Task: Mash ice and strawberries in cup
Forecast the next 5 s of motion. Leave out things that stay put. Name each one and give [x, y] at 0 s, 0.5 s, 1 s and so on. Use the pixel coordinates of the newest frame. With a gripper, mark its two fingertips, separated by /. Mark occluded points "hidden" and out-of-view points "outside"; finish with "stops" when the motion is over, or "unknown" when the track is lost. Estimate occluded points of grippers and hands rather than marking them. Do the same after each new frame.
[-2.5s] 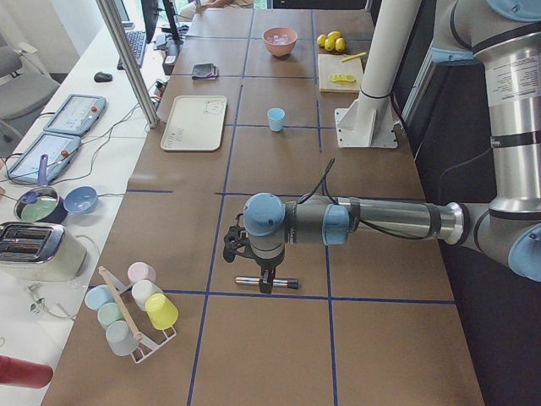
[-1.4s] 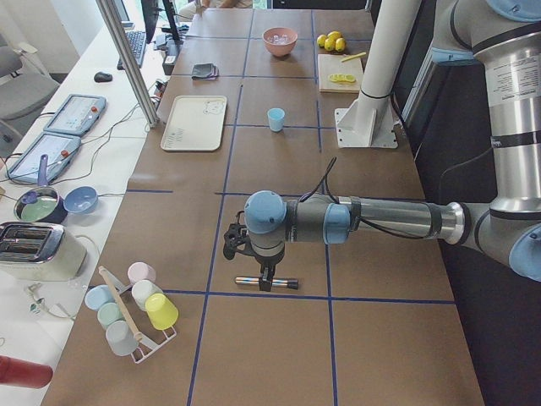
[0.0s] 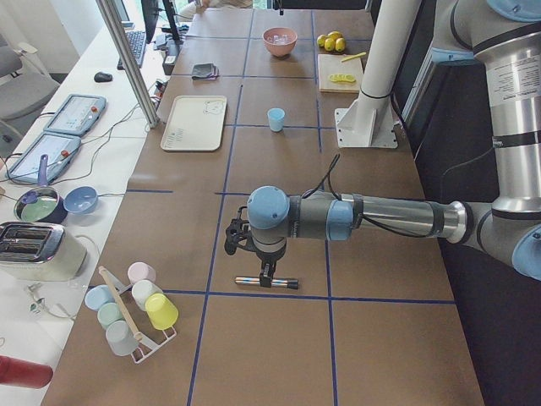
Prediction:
robot's right gripper: [282, 18]/[277, 14] [284, 29]/[277, 24] [287, 37]/[280, 31] [289, 40]/[283, 34] [289, 42]/[285, 35] [289, 42]/[285, 37] [288, 42]/[285, 38] [287, 43]/[284, 38] [287, 43]/[284, 38] [287, 43]/[286, 41] [288, 38]/[286, 37]

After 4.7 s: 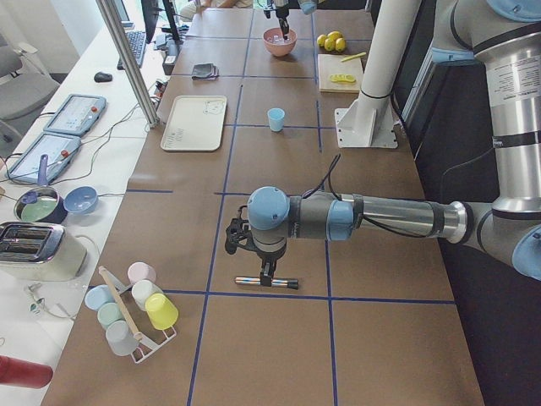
clear ice cube: [286, 39] [284, 33] [281, 34] [275, 49] [278, 77] [281, 105] [279, 110] [278, 112] hidden hidden hidden
robot's right gripper: [287, 42]/[286, 41] [288, 36]/[287, 34] [282, 35]/[282, 34] [277, 54]/[278, 53] [282, 89]/[284, 88] [283, 109]/[285, 107] [281, 113]/[283, 111] [279, 113]/[281, 111] [276, 109]/[281, 105] [270, 75]/[277, 72] [275, 46]/[280, 41]

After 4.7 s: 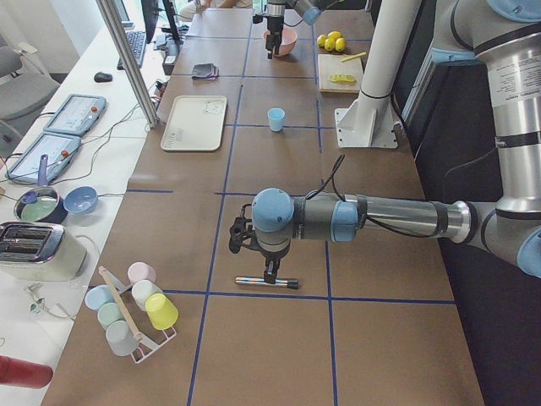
robot's right gripper: [271, 62]/[277, 58] [278, 41]/[282, 36] [283, 39]/[287, 33] [283, 43]/[287, 37] [281, 45]/[285, 39] [280, 45]/[284, 41] [280, 45]/[284, 41] [281, 46]/[284, 42] [282, 45]/[283, 43] [280, 35]/[281, 34] [272, 39]/[273, 39]

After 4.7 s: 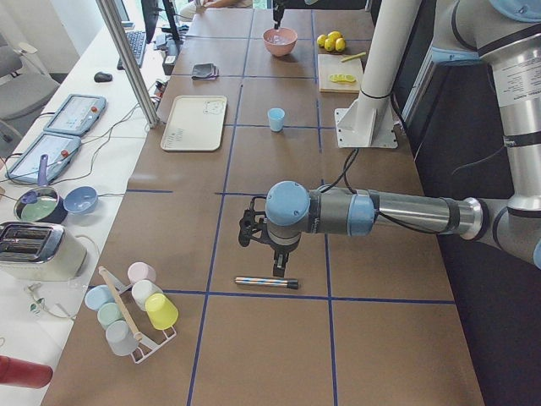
clear ice cube: [276, 28] [276, 54] [276, 77] [278, 94] [279, 110] hidden hidden hidden hidden hidden hidden
robot's right gripper: [278, 32]/[279, 32] [272, 49]/[274, 49] [275, 88]/[278, 88] [279, 110]/[281, 109] [280, 112]/[282, 111] [275, 108]/[281, 106] [269, 76]/[275, 74] [274, 42]/[280, 38] [280, 35]/[283, 28] [283, 37]/[280, 30] [281, 40]/[277, 33]

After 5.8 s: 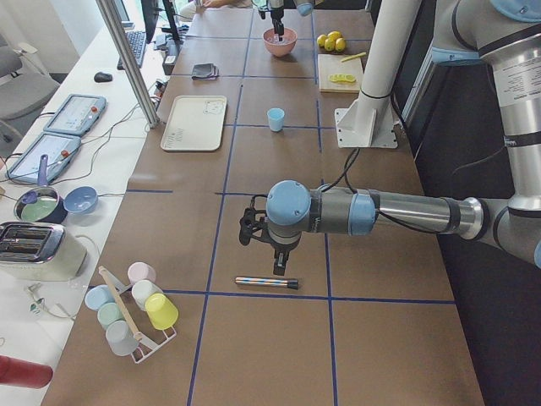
clear ice cube: [279, 41] [279, 41] [278, 40] [275, 37] [274, 47] [279, 84] [279, 97] [278, 107] hidden hidden hidden
robot's left gripper: [280, 267]/[285, 237] [280, 267]/[285, 237] [280, 267]/[285, 237] [280, 267]/[285, 236] [280, 266]/[285, 236] [284, 263]/[289, 232] [285, 258]/[290, 228] [285, 258]/[290, 228] [285, 257]/[289, 227] [281, 240]/[282, 211] [283, 221]/[282, 195]
robot's right gripper: [282, 44]/[278, 37] [281, 45]/[278, 39] [280, 44]/[278, 42] [277, 38]/[276, 36] [272, 45]/[272, 43] [279, 86]/[281, 85] [283, 107]/[285, 106] [278, 111]/[280, 110] [279, 113]/[283, 109] [274, 81]/[281, 79] [264, 40]/[270, 38]

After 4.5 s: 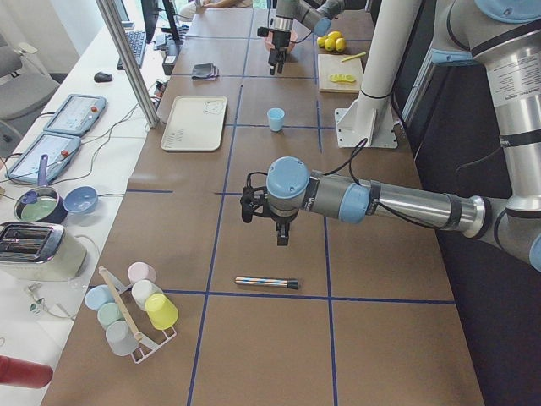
robot's left gripper: [281, 238]/[282, 209] [283, 220]/[282, 195] [289, 216]/[288, 194] [288, 219]/[287, 199] [283, 225]/[283, 205] [281, 230]/[282, 210] [284, 230]/[285, 210] [285, 226]/[286, 216] [281, 203]/[281, 196] [274, 141]/[274, 134] [279, 112]/[279, 105]
robot's right gripper: [273, 78]/[280, 76] [265, 38]/[270, 36] [269, 30]/[273, 27] stops

